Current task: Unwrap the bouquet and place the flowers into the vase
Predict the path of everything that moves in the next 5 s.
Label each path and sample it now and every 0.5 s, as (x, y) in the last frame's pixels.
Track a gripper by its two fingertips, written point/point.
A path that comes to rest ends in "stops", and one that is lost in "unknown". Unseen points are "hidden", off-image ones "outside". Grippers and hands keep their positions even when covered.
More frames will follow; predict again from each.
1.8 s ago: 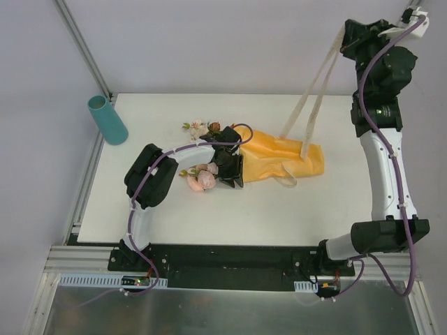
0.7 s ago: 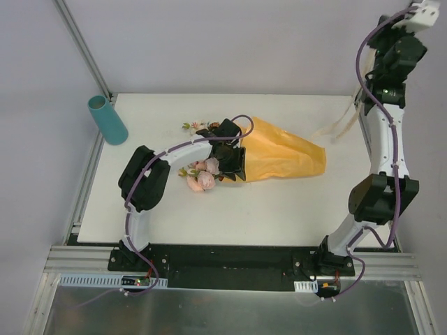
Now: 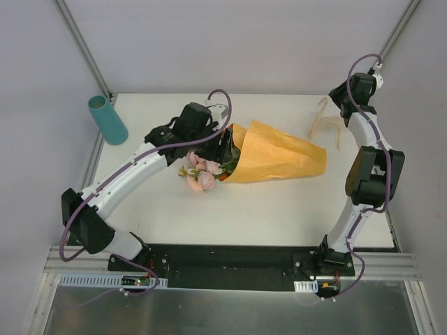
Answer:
cream ribbon: (328, 121) (315, 127) (311, 126) (309, 119) (312, 108) (318, 104) (322, 103) stops
orange wrapping paper: (269, 154) (267, 155) (266, 157) (266, 160) (268, 166) (270, 171) (270, 171) (272, 180) stops
robot's left gripper: (217, 154)/(232, 159) (190, 154)/(215, 163) (189, 153)/(214, 163) (186, 151)/(211, 161) (184, 151)/(210, 160) (184, 151)/(209, 160) (175, 148)/(202, 156) (195, 161)/(217, 166) (211, 188)/(228, 187) (205, 185)/(224, 182) (206, 187)/(224, 183)
robot's right gripper: (333, 91)/(338, 96) (317, 118)/(325, 132) (310, 130)/(317, 143) (312, 120)/(312, 120) (323, 82)/(323, 82) (315, 102)/(318, 109) (293, 150)/(297, 156) (296, 195)/(300, 200) (281, 182)/(291, 187) (262, 192)/(271, 181) (262, 204)/(267, 189)

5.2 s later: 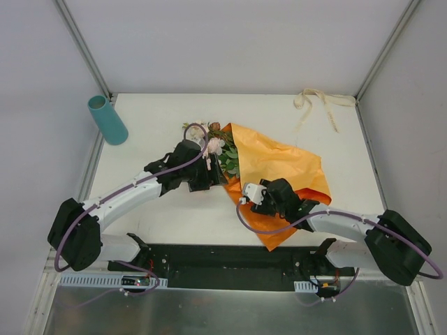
orange wrapping paper: (273, 182) (274, 182) (277, 179) (278, 177) (279, 177) (273, 179) (270, 181) (270, 181) (270, 181) (258, 185) (247, 180)
pink flower stem with two blooms and a bud: (230, 157) (230, 157) (231, 154) (232, 152) (232, 151) (230, 152) (227, 153) (227, 153) (227, 153) (219, 151) (203, 153)
cream rose stem: (223, 141) (223, 141) (225, 139) (226, 138) (226, 138) (225, 138) (224, 138) (223, 138) (223, 138) (219, 138) (204, 140)
bunch of pink, white and brown flowers: (227, 158) (227, 157) (229, 154) (230, 152) (230, 151) (228, 151) (226, 152) (226, 152) (226, 152) (219, 152) (204, 153)
robot's left gripper: (210, 187)/(227, 182) (214, 191)/(229, 185) (225, 196)/(238, 191) (231, 190)/(238, 187) (236, 191)/(242, 188) (234, 192)/(235, 192) (228, 194)/(228, 194) (227, 194)/(228, 194) (228, 194)/(229, 194) (219, 199)/(220, 198) (204, 201)/(205, 201)
robot's right gripper: (263, 203)/(268, 188) (266, 181)/(266, 181) (265, 170)/(265, 170) (268, 170)/(268, 170) (267, 169)/(267, 169) (275, 160)/(275, 160) (270, 140)/(276, 138) (251, 196)/(259, 176) (258, 200)/(263, 184) (257, 163)/(257, 163) (248, 127)/(248, 127)

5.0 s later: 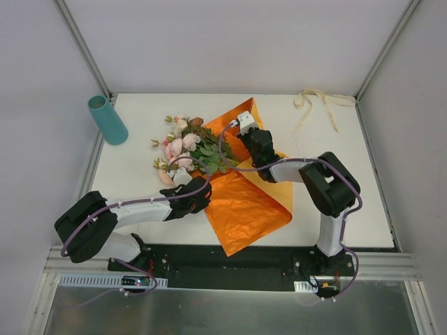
orange wrapping paper: (246, 179) (240, 177) (236, 179) (236, 177) (239, 175) (246, 175) (251, 178) (251, 182) (250, 185) stops
pink flower stem with two blooms and a bud: (202, 154) (194, 156) (192, 154) (193, 153) (195, 153) (195, 153) (195, 154) (194, 156) stops
bunch of pink, white and brown flowers: (203, 154) (195, 156) (194, 154) (194, 152) (195, 151) (196, 151) (196, 152) stops
robot's left gripper: (204, 201)/(205, 201) (191, 201)/(192, 201) (181, 201)/(182, 201) (188, 199)/(189, 198) (192, 199)/(193, 198) (191, 200)/(192, 199) (191, 201)/(192, 200) (184, 204)/(186, 204) (166, 190)/(189, 179) (168, 187)/(190, 177) (175, 190)/(195, 180)
robot's right gripper: (248, 127)/(248, 127) (254, 118)/(254, 118) (268, 123)/(271, 124) (271, 89)/(279, 91) (228, 147)/(233, 147) (281, 170)/(286, 171) (306, 187)/(312, 191) (295, 182)/(302, 186) (252, 174)/(260, 174) (236, 178)/(243, 177) (235, 180)/(241, 178)

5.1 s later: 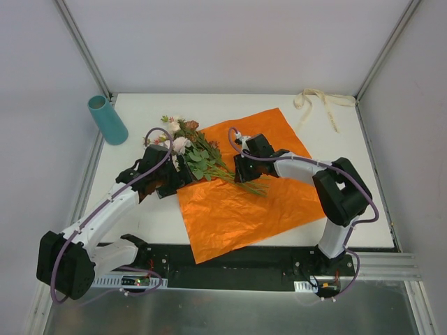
pink flower stem with two blooms and a bud: (193, 158) (198, 152) (196, 151) (195, 151) (195, 151) (194, 150) (193, 144) (174, 109) (119, 42) (67, 21) (56, 27)
robot's left gripper: (176, 190)/(196, 180) (178, 190)/(197, 179) (183, 187)/(200, 175) (203, 175)/(212, 164) (207, 168)/(215, 158) (209, 163)/(215, 155) (211, 158)/(212, 157) (204, 134)/(205, 133) (132, 66)/(134, 66) (74, 36)/(76, 35) (67, 41)/(69, 41)
robot's right gripper: (236, 181)/(241, 179) (236, 178)/(236, 178) (233, 176)/(233, 176) (230, 178)/(231, 178) (227, 178)/(228, 177) (225, 177)/(226, 177) (223, 180)/(224, 179) (219, 171)/(236, 166) (230, 174)/(247, 168) (233, 176)/(250, 169) (235, 176)/(252, 167)

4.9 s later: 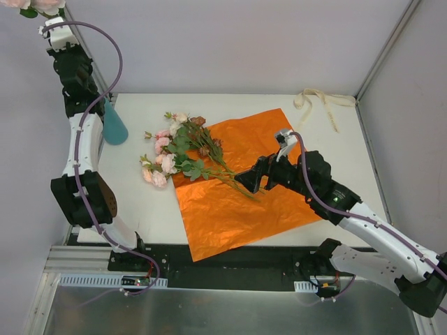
pink flower stem with two blooms and a bud: (56, 24) (60, 48) (62, 72) stops
cream rose stem: (200, 141) (200, 141) (200, 141) (200, 141) (200, 141) (200, 141) (200, 140) (199, 139) (195, 133) (188, 121) (184, 119)
robot's left gripper: (65, 40)/(67, 39) (79, 65)/(83, 64) (74, 85)/(94, 77) (112, 109)/(133, 95) (157, 163)/(172, 149) (157, 172)/(174, 160) (158, 172)/(175, 160) (159, 172)/(175, 160) (169, 163)/(182, 153) (188, 139)/(198, 135) (195, 135)/(196, 135)
robot's right gripper: (235, 176)/(252, 167) (238, 176)/(255, 167) (241, 174)/(259, 167) (239, 168)/(261, 164) (239, 165)/(248, 163) (221, 158)/(228, 157) (209, 163)/(215, 161) (213, 163)/(213, 163) (208, 151)/(208, 151) (199, 152)/(199, 152) (192, 157)/(194, 156)

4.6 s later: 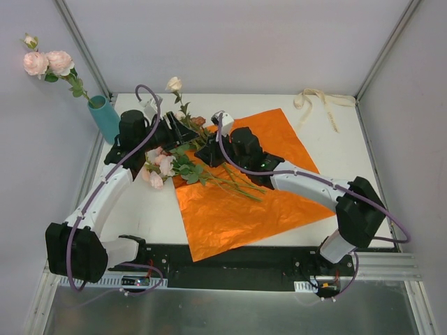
cream rose stem: (186, 118) (183, 119) (130, 71) hidden hidden hidden (74, 90) (76, 102) (78, 115) (72, 117) (73, 116)
robot's left gripper: (191, 137)/(198, 134) (194, 134)/(194, 134) (141, 89)/(142, 89) (73, 40)/(75, 39) (66, 37)/(67, 37) (72, 51)/(73, 51) (73, 82)/(97, 73) (102, 103)/(127, 93) (148, 151)/(169, 142) (154, 169)/(173, 158) (156, 176)/(175, 166)
robot's right gripper: (196, 153)/(196, 153) (191, 161)/(199, 156) (202, 176)/(219, 166) (208, 179)/(226, 169) (209, 179)/(226, 169) (209, 180)/(227, 169) (212, 176)/(231, 168) (218, 173)/(232, 169) (229, 175)/(237, 173) (227, 176)/(234, 172) (225, 180)/(231, 176)

